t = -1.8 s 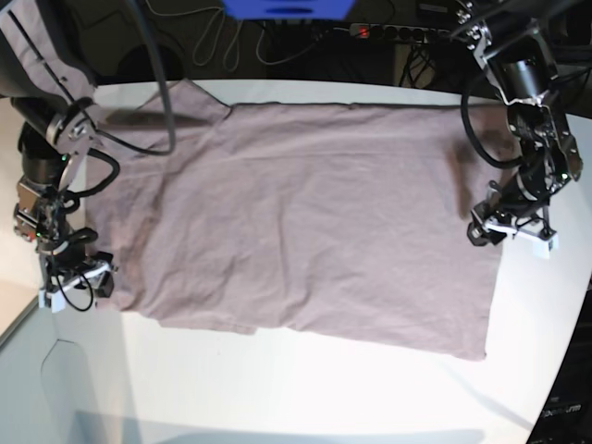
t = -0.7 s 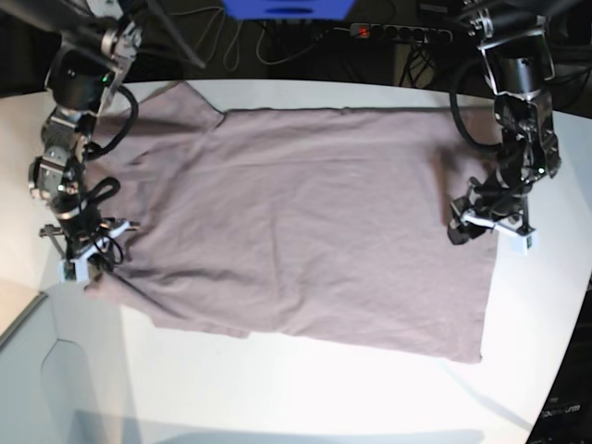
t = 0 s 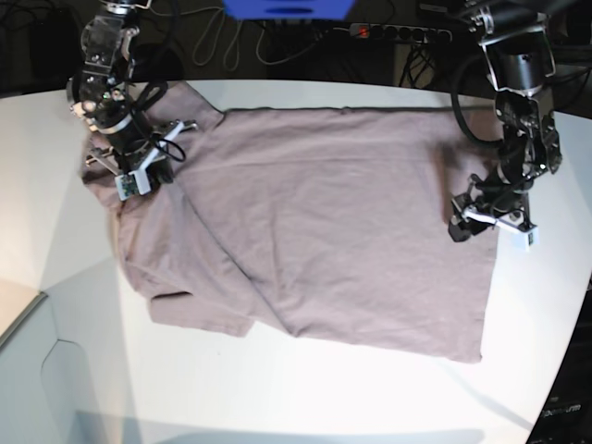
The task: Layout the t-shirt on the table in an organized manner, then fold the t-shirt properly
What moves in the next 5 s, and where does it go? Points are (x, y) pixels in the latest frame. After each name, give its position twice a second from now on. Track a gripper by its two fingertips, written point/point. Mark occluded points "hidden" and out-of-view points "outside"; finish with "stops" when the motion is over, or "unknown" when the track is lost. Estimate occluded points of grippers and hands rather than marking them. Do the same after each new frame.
mauve t-shirt: (306, 220) (306, 220) (306, 220) (305, 219) (303, 218) (305, 218) (307, 217) (303, 217) (296, 217) stops
robot's left gripper: (477, 217)/(456, 228) (478, 215)/(457, 226) (477, 214)/(457, 225) (478, 212)/(457, 223) (479, 202)/(459, 213) (486, 200)/(466, 210) stops
robot's right gripper: (170, 180)/(165, 182) (117, 251)/(106, 252) (143, 289)/(142, 289) (130, 275)/(129, 275) (100, 306)/(99, 306) (135, 304)/(108, 301) (145, 285)/(129, 283) (128, 308)/(126, 308) (106, 347)/(104, 346) (103, 370)/(101, 369) (104, 385)/(94, 382)

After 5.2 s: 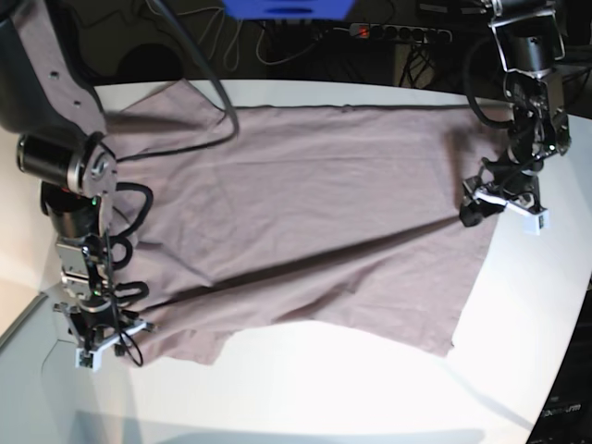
mauve t-shirt: (295, 216) (294, 217) (293, 217) (296, 219) (298, 221) (299, 222) (299, 222) (300, 222) (300, 221) (308, 215) (310, 213)
robot's left gripper: (488, 197)/(468, 207) (498, 244)/(475, 254) (447, 296)/(422, 301) (479, 272)/(454, 277) (494, 287)/(469, 294) (509, 248)/(486, 257) (528, 131)/(505, 139) (530, 109)/(506, 118) (522, 103)/(500, 113) (516, 107)/(512, 109) (515, 107)/(514, 108)
robot's right gripper: (121, 354)/(100, 349) (101, 315)/(82, 311) (94, 297)/(73, 293) (105, 255)/(82, 253) (129, 188)/(104, 186) (114, 165)/(90, 164) (116, 170)/(91, 169) (116, 170)/(92, 169) (116, 170)/(91, 168) (117, 166)/(92, 165) (125, 154)/(101, 153)

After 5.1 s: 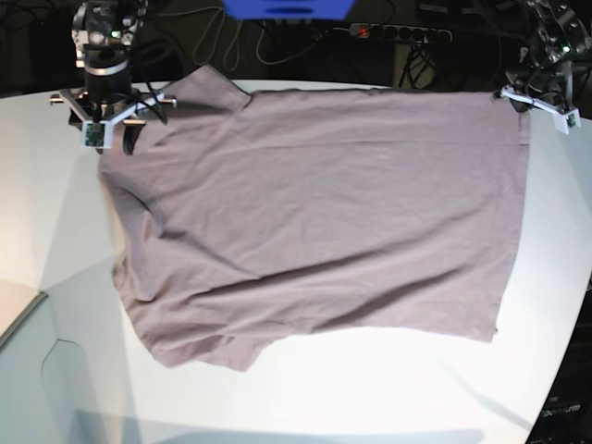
mauve t-shirt: (311, 213) (311, 213) (311, 213) (311, 213) (311, 213) (311, 213) (311, 214) (309, 215) (309, 231) (308, 247) (308, 264)
robot's left gripper: (515, 107)/(514, 108) (515, 108)/(514, 108) (515, 108)/(514, 108) (515, 109)/(514, 110) (515, 109)/(514, 110) (515, 109)/(514, 110) (517, 122)/(515, 122) (525, 137)/(524, 137) (545, 172)/(543, 173) (553, 216)/(551, 217) (550, 231)/(549, 231)
robot's right gripper: (131, 152)/(106, 150) (156, 135)/(125, 136) (145, 128)/(116, 128) (153, 120)/(123, 119) (172, 111)/(147, 111) (155, 108)/(152, 108) (148, 123)/(144, 123) (132, 120)/(129, 120) (130, 144)/(126, 144) (126, 205)/(122, 204) (147, 238)/(144, 237)

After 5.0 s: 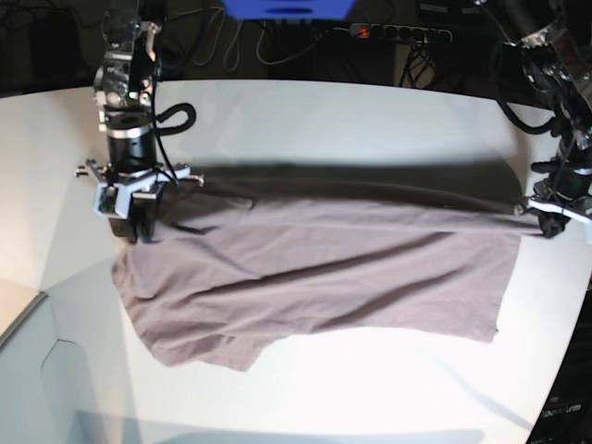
robot's left gripper: (550, 231)/(549, 231) (551, 241)/(550, 242) (542, 249)/(541, 250) (546, 239)/(528, 251) (544, 206)/(522, 220) (544, 195)/(523, 210) (544, 199)/(523, 214) (525, 198)/(508, 210) (520, 200)/(513, 206) stops
robot's right gripper: (147, 238)/(144, 237) (160, 271)/(156, 271) (163, 268)/(160, 268) (169, 258)/(147, 258) (158, 215)/(132, 215) (127, 181)/(103, 178) (126, 187)/(102, 184) (117, 190)/(93, 188) (116, 183)/(92, 182) (113, 186)/(90, 185) (132, 198)/(110, 198)

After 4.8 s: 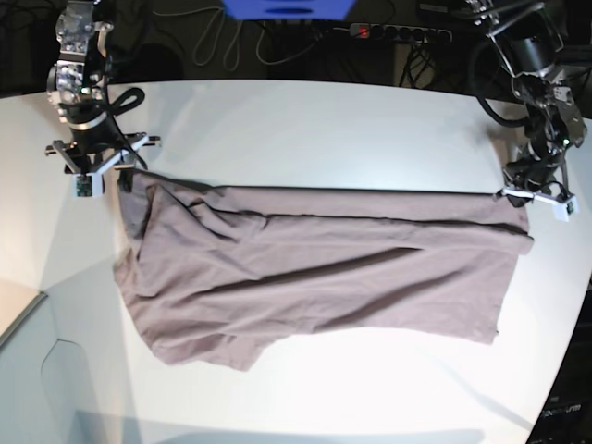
mauve t-shirt: (308, 264) (305, 264) (303, 264) (305, 276) (304, 247) (299, 228) (300, 213) (298, 209) (296, 206) stops
robot's left gripper: (516, 201)/(515, 202) (516, 202)/(515, 203) (522, 214)/(520, 215) (544, 248)/(543, 248) (535, 199)/(533, 200) (517, 163)/(515, 163) (527, 143)/(526, 143) (518, 144)/(515, 145) (519, 137)/(513, 139) (523, 131)/(507, 135) (535, 146)/(514, 151)
robot's right gripper: (128, 191)/(105, 191) (132, 198)/(110, 198) (109, 190)/(108, 190) (94, 260)/(92, 260) (109, 178)/(107, 179) (112, 135)/(110, 135) (114, 122)/(112, 122) (115, 112)/(113, 112) (111, 103)/(109, 103) (111, 102)/(109, 103) (99, 115)/(83, 114)

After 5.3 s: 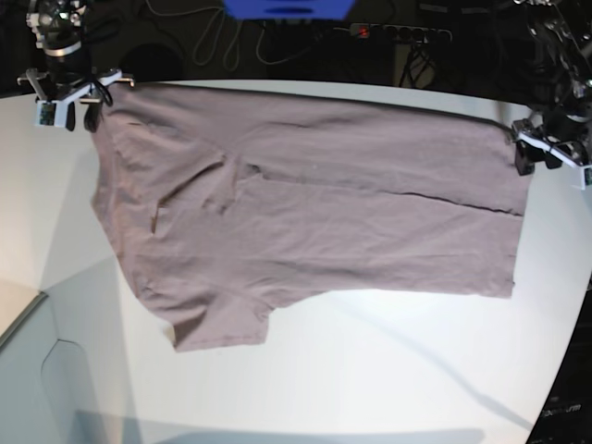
robot's left gripper: (547, 165)/(522, 170) (560, 191)/(528, 201) (561, 242)/(530, 256) (542, 265)/(511, 278) (518, 255)/(489, 270) (520, 260)/(489, 272) (516, 253)/(485, 263) (518, 253)/(487, 263) (526, 263)/(494, 273) (529, 247)/(497, 258) (513, 252)/(510, 253)
robot's right gripper: (94, 129)/(74, 128) (99, 171)/(69, 167) (125, 255)/(99, 252) (127, 266)/(104, 259) (143, 258)/(119, 255) (142, 255)/(119, 252) (141, 252)/(118, 248) (141, 252)/(118, 248) (141, 251)/(117, 248) (141, 251)/(117, 248) (129, 248)/(124, 248)

